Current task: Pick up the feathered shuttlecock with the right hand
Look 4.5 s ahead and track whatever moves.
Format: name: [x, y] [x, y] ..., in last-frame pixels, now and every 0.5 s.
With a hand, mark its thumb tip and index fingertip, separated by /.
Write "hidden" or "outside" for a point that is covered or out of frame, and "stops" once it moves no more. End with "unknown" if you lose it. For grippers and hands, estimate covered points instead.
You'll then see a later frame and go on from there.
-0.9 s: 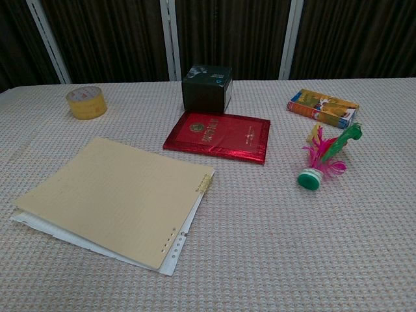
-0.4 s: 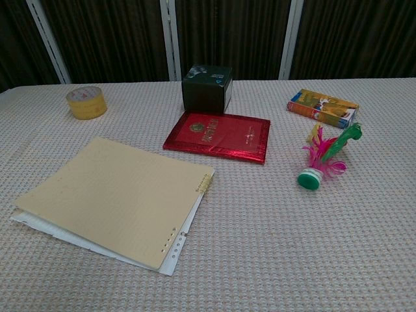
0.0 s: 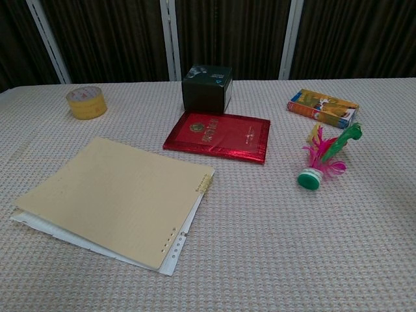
colorful feathered shuttlecock: [326, 156] [326, 156] [326, 156] [327, 156] [330, 155] [335, 159] [337, 162] stops
right robot hand: outside [400, 150]/[365, 112] [367, 150]/[334, 121] [353, 157]/[334, 138] [350, 155]/[342, 135] [359, 146]/[350, 128] [367, 140]/[356, 125] [385, 133]/[346, 98] [406, 122]/[328, 56] outside

